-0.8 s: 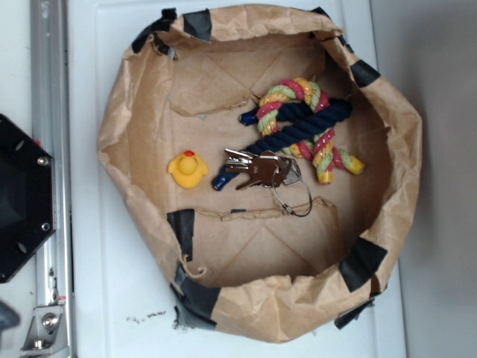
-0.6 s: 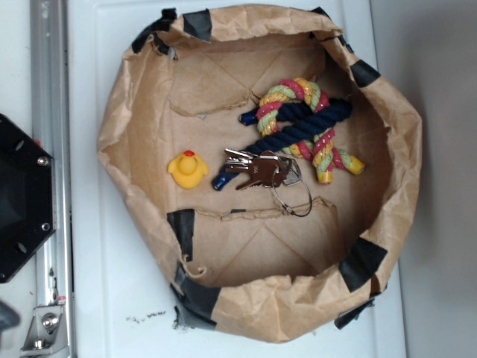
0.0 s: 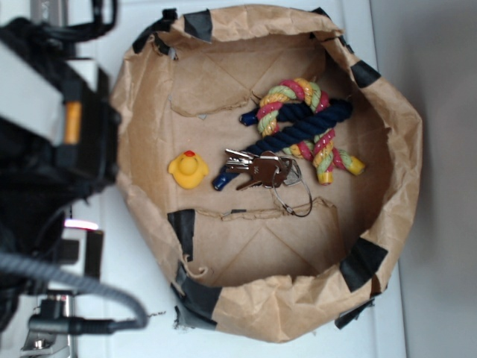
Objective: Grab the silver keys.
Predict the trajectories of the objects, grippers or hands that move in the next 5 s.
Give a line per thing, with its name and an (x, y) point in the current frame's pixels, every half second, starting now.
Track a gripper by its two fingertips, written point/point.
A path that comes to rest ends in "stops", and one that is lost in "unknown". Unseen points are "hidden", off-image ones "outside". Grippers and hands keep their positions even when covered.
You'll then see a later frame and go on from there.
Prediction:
black two-finger gripper: (88, 86)/(81, 226) (163, 85)/(143, 203) (190, 81)/(170, 195) (211, 90)/(181, 199) (246, 102)/(210, 200) (280, 113)/(239, 200) (287, 128)/(241, 202) (286, 141)/(239, 207) (291, 146)/(247, 209) (294, 152)/(254, 210) (302, 151)/(263, 209)

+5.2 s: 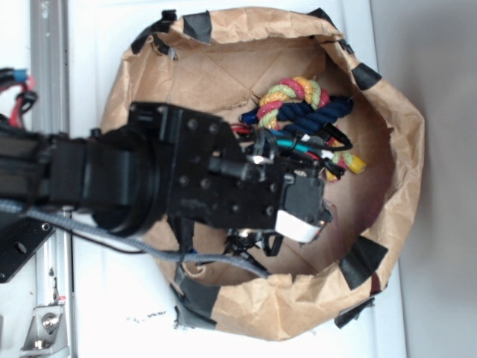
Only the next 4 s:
black two-finger gripper: (306, 151)/(267, 209) (313, 150)/(281, 198) (307, 160)/(292, 184) (301, 163)/(294, 177) (298, 159)/(291, 173) (290, 117)/(283, 133) (290, 100)/(283, 116) (280, 111)/(274, 128) (266, 125)/(259, 142)

